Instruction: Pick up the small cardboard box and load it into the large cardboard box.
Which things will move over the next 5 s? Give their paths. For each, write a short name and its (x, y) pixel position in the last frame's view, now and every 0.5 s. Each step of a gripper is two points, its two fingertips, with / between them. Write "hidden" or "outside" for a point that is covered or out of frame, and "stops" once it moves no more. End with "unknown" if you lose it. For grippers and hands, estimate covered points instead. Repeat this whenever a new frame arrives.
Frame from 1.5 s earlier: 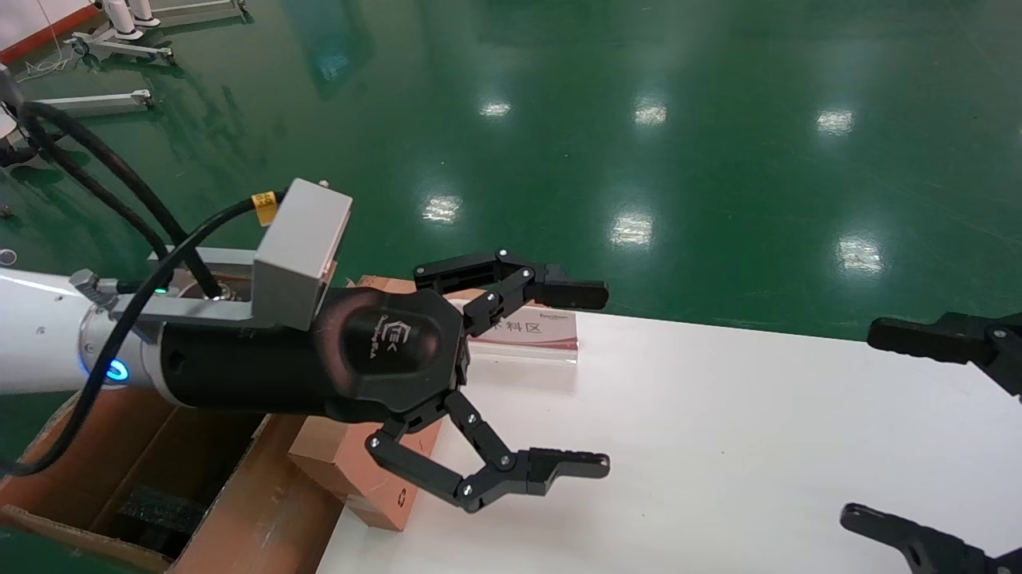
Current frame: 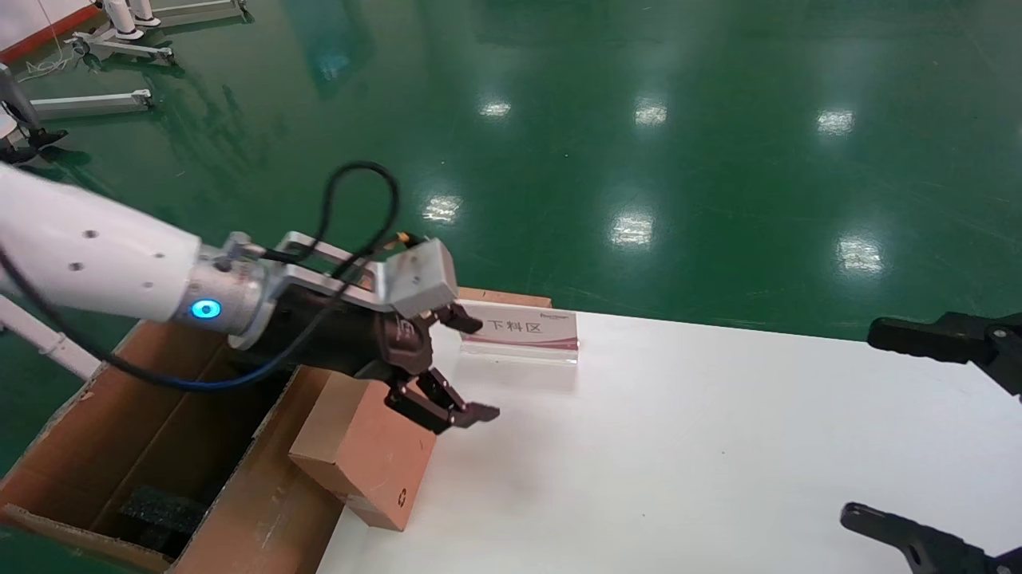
small cardboard box: (367, 424) (367, 424) (367, 424) (367, 424) (366, 424) (366, 424) (366, 424) (365, 424) (361, 421) (325, 339) (269, 205)
robot's left gripper: (502, 425)/(498, 348) (454, 400)/(447, 332) (419, 374)/(403, 312) (398, 374)/(375, 317) (385, 401)/(359, 346) (376, 427)/(348, 372) (370, 438)/(343, 383) (371, 436)/(345, 382) (370, 430)/(350, 390) (375, 387)/(363, 366) (362, 180)/(348, 166)
robot's right gripper: (977, 542)/(991, 366) (977, 542)/(991, 366) (977, 542)/(991, 366) (977, 542)/(991, 366) (977, 542)/(991, 366) (977, 542)/(991, 366) (977, 542)/(991, 366) (975, 539)/(989, 367) (958, 515)/(972, 377) (938, 468)/(946, 404) (935, 442)/(937, 425)

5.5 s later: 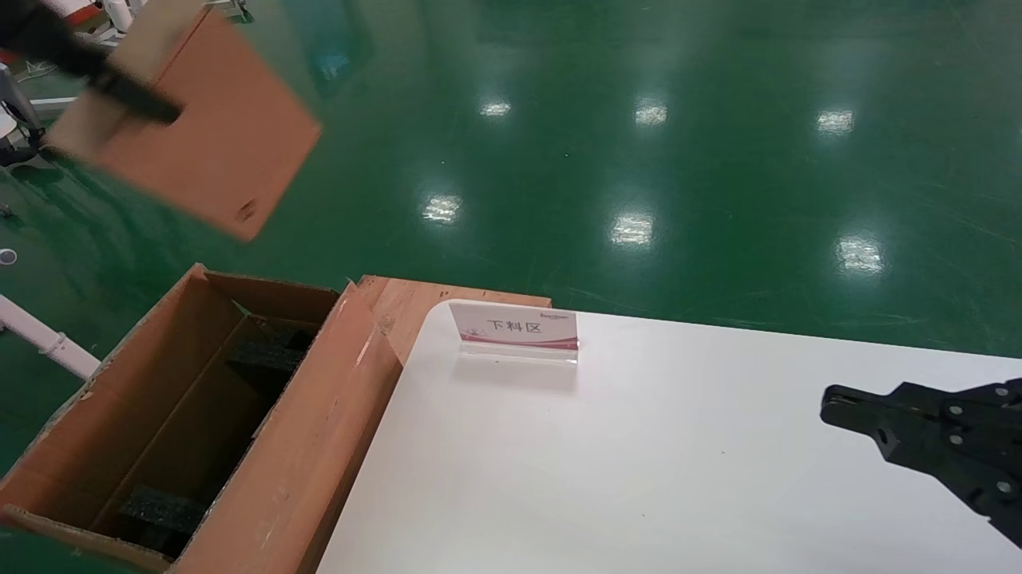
small cardboard box: (185, 118) (103, 281) (119, 356) (139, 391) (132, 404) (130, 394) (129, 386) (139, 384) (145, 394) (144, 411) (145, 416)
robot's left gripper: (197, 130)/(180, 113) (107, 264)/(91, 249) (129, 344)/(113, 331) (155, 382)/(140, 371) (142, 390)/(127, 380) (136, 381)/(121, 370) (138, 374)/(125, 364) (143, 370)/(132, 362) (147, 386)/(137, 379) (141, 402)/(131, 394) (142, 404)/(128, 394)
robot's right gripper: (935, 437)/(936, 429) (935, 441)/(937, 425) (938, 469)/(946, 403) (958, 513)/(971, 377) (976, 539)/(990, 367) stops

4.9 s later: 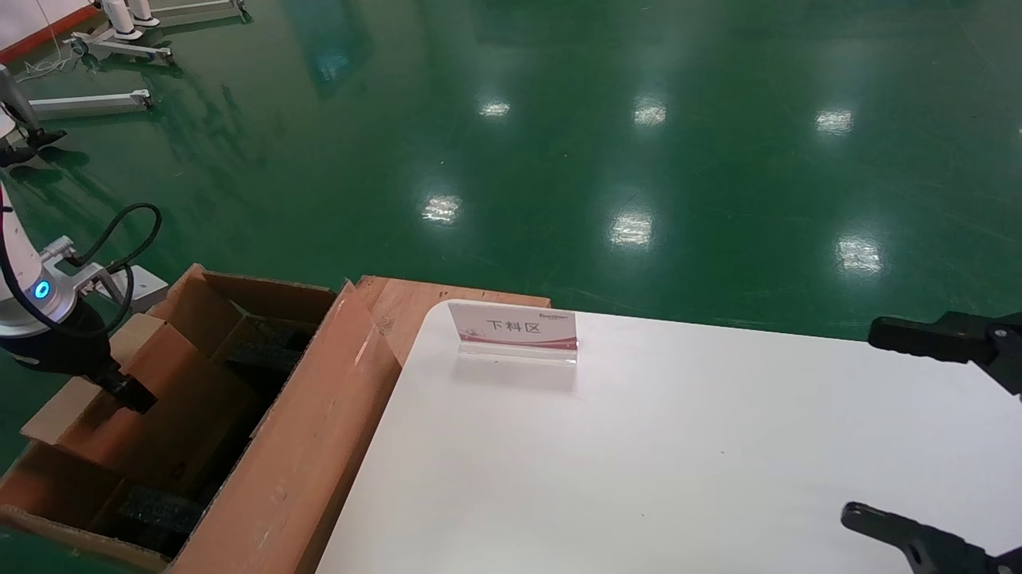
small cardboard box: (141, 415) (175, 427) (209, 438) (227, 445) stops
robot's left gripper: (141, 404)/(128, 394) (148, 407)/(120, 386) (223, 356)/(187, 321) (311, 294)/(273, 253) (400, 317)/(370, 270) (508, 364)/(488, 303) (592, 416)/(582, 327) (619, 468)/(623, 332) (608, 486)/(615, 331) stops

